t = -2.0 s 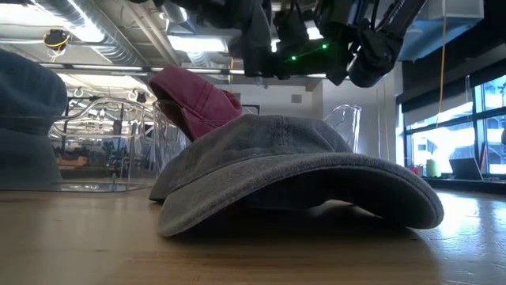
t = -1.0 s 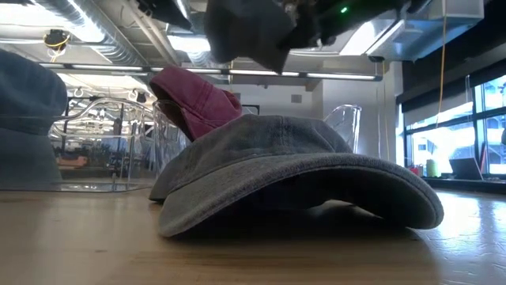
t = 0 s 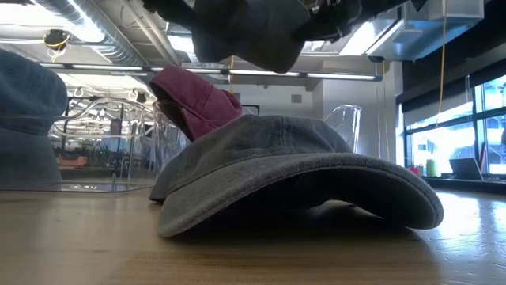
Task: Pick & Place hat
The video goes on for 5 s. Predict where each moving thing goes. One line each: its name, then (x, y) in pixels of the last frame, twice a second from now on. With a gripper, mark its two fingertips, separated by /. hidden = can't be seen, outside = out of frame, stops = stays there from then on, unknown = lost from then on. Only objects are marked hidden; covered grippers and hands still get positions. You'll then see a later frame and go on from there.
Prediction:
blue-gray baseball cap: (251, 31) (250, 28) (250, 28) (220, 38) (172, 51) (132, 50) (92, 50) (60, 52) (59, 67) (53, 83) (48, 96)
robot's left gripper: (202, 26)/(199, 20) (203, 23)/(201, 18) (204, 19)/(204, 17) (204, 18)/(204, 17) (182, 5)/(183, 3) outside (109, 1)/outside outside (87, 5)/(92, 3) (96, 20)/(100, 18) (61, 33)/(65, 33)
robot's right gripper: (291, 38)/(291, 39) (290, 37)/(290, 37) (290, 37)/(290, 38) (290, 38)/(291, 39) (311, 58)/(318, 56) (314, 85)/(320, 83) (313, 94)/(319, 93) (310, 90)/(315, 90) stops

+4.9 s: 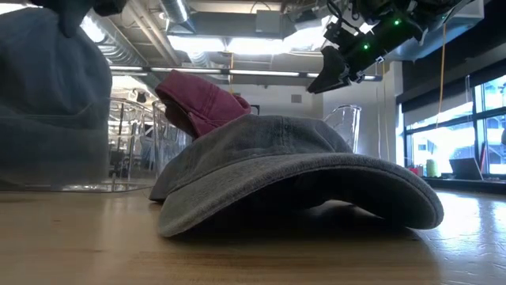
blue-gray baseball cap: (49, 96) (43, 97) (41, 103) (40, 107) stops
robot's left gripper: (61, 36)/(66, 36) (49, 40)/(54, 39) (43, 47)/(50, 47) (52, 42)/(61, 39) (71, 39)/(78, 36) (127, 11)/(130, 7) (163, 35)/(165, 31) (203, 11)/(201, 5) (204, 49)/(205, 45) (201, 51)/(203, 48) (199, 53)/(201, 49)
robot's right gripper: (308, 91)/(313, 92) (308, 90)/(313, 91) (308, 90)/(313, 91) (308, 90)/(313, 91) (308, 90)/(313, 91) (304, 84)/(310, 86) (297, 67)/(303, 70) (299, 72)/(308, 77) (306, 75)/(316, 80) (327, 87)/(342, 93) (354, 133)/(374, 136)

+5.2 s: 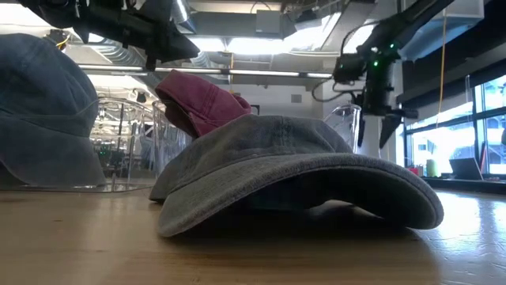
blue-gray baseball cap: hidden hidden hidden hidden hidden (269, 91) (251, 64) (238, 51) (231, 44) (228, 41) (225, 38)
robot's left gripper: (199, 53)/(201, 50) (197, 56)/(199, 52) (196, 61)/(198, 57) (196, 63)/(199, 59) (203, 81)/(205, 78) (209, 54)/(211, 49) (208, 38)/(207, 30) (203, 33)/(201, 23) (204, 21)/(201, 10) (204, 17)/(201, 6) (204, 19)/(199, 5)
robot's right gripper: (358, 146)/(378, 147) (360, 167)/(381, 167) (367, 172)/(369, 172) (341, 161)/(342, 161) (338, 160)/(339, 160) (286, 87)/(286, 87) (260, 38)/(261, 38) (251, 26)/(251, 26) (243, 19)/(244, 19) (237, 12)/(238, 13) (236, 9)/(236, 10)

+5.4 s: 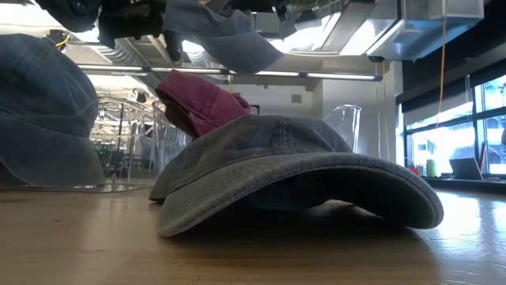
blue-gray baseball cap: (222, 36) (222, 39) (223, 42) (214, 44) (193, 44) (159, 48) (123, 53) (90, 65) (72, 87) (69, 99) (68, 100)
robot's left gripper: (205, 23)/(198, 2) (210, 26)/(204, 8) (209, 21)/(208, 16) (209, 20)/(208, 18) (211, 11)/(212, 9) outside outside (141, 26)/(144, 24) (112, 37)/(117, 35) (92, 55)/(99, 54) (91, 45)/(104, 41)
robot's right gripper: (235, 7)/(235, 8) (235, 14)/(236, 15) (235, 14)/(235, 15) (234, 13)/(236, 15) outside/(283, 9) (311, 17)/(310, 24) (312, 20)/(312, 28) (315, 52)/(314, 57) (310, 38)/(310, 45) (313, 30)/(313, 37) (314, 31)/(314, 38)

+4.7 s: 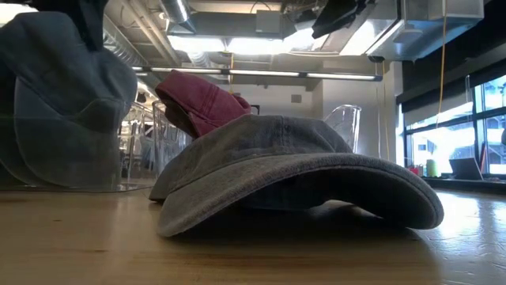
gray baseball cap: (294, 174) (294, 174) (294, 174) (294, 174) (294, 174) (294, 174) (271, 175) (259, 175) (252, 176) (240, 158) (224, 129)
robot's left gripper: (90, 53)/(100, 52) (102, 36)/(114, 31) outside outside outside outside (192, 5)/outside (195, 7)/outside (194, 4)/outside (195, 8)/outside (198, 6)/outside
robot's right gripper: (313, 30)/(313, 37) (314, 29)/(314, 38) (323, 31)/(326, 51) (360, 57)/(370, 80) (363, 79)/(367, 109) (362, 140)/(366, 159) (342, 167)/(343, 182) (338, 171)/(337, 182) (330, 158)/(329, 171) (330, 160)/(330, 161) (312, 75)/(312, 75)

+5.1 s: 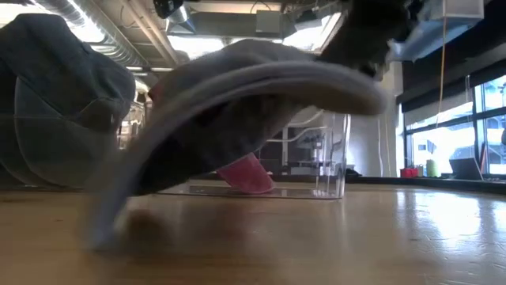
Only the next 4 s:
gray baseball cap: (221, 123) (241, 42) (264, 11) (274, 12) (262, 10) (250, 9) (244, 6) stops
robot's right gripper: (318, 70)/(318, 70) outside outside outside outside outside outside outside outside

